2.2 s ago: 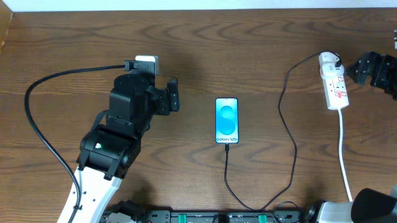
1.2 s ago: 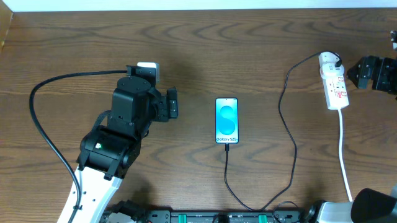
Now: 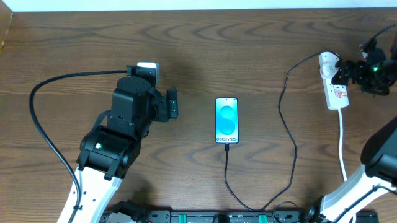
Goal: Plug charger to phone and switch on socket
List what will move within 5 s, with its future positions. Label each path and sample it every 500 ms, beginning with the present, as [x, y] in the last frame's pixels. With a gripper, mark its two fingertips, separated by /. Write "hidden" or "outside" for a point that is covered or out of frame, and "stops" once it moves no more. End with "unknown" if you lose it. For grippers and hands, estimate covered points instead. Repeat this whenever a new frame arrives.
robot's right gripper: [331, 82]/[359, 89] [326, 77]/[351, 83] [324, 72]/[348, 78] [322, 71]/[346, 75] [312, 77]/[335, 80] [322, 80]/[346, 87] [320, 74]/[343, 81] [318, 73]/[341, 79] [318, 72]/[340, 78] [318, 72]/[340, 79] [314, 70]/[336, 78]

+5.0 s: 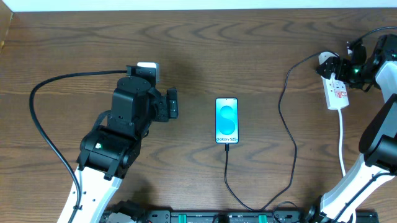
robot's left gripper: [144, 86]/[177, 90] [144, 86]/[177, 90] [144, 86]/[177, 90] [144, 86]/[176, 90] [144, 86]/[176, 90] [144, 86]/[176, 90] [144, 86]/[176, 90] [142, 92]/[175, 96] [131, 101]/[165, 104] [119, 106]/[152, 108] [112, 117]/[144, 118]
robot's right gripper: [314, 70]/[336, 78] [314, 71]/[336, 78] [316, 77]/[332, 92] [346, 76]/[370, 92] [363, 69]/[394, 85] stops

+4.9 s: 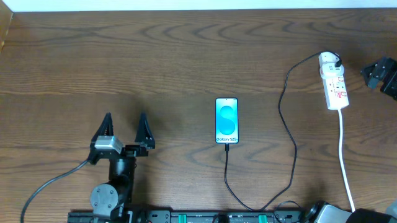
robot's left gripper: [110, 115]/[143, 116] [115, 120]/[146, 121] [121, 127]/[151, 127] stops
robot's right gripper: [364, 69]/[395, 85] [364, 69]/[395, 85] [364, 69]/[395, 85] [364, 69]/[395, 85] [364, 69]/[395, 85] [364, 69]/[395, 85] [364, 69]/[395, 85] [364, 70]/[396, 85] [359, 63]/[396, 74] [323, 91]/[357, 94] [310, 116]/[344, 118]

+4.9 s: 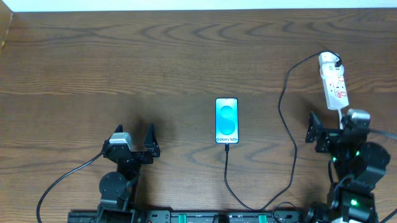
robot's right gripper: [311, 114]/[345, 116] [306, 125]/[339, 126] [308, 124]/[343, 124] [308, 124]/[343, 124] [300, 125]/[336, 122] [303, 124]/[338, 124] [300, 123]/[335, 124] stops

